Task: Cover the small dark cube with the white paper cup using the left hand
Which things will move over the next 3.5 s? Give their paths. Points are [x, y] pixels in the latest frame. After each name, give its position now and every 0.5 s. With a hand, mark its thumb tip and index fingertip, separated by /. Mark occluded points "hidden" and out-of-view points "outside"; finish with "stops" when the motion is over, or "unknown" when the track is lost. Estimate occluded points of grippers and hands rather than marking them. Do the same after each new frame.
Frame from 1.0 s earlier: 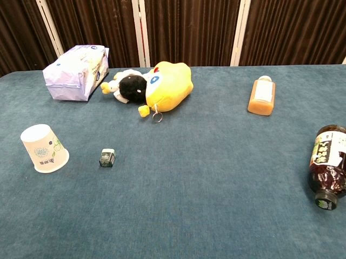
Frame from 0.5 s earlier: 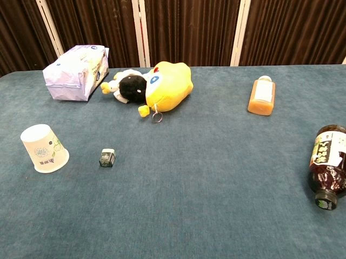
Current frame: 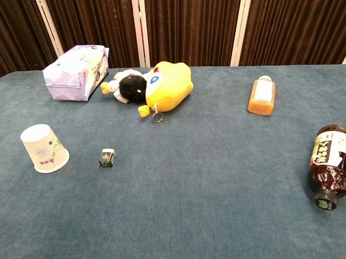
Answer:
white paper cup: [45, 148] [45, 148] [48, 148] [58, 140] [79, 131] [104, 139] [105, 149] [105, 149]
left robot hand: outside [4, 146]/[29, 91] [37, 146]/[52, 113] [52, 139]/[59, 115] [71, 131]/[79, 106] [97, 139]/[105, 114] [88, 160]/[109, 106] [23, 130]/[41, 62]

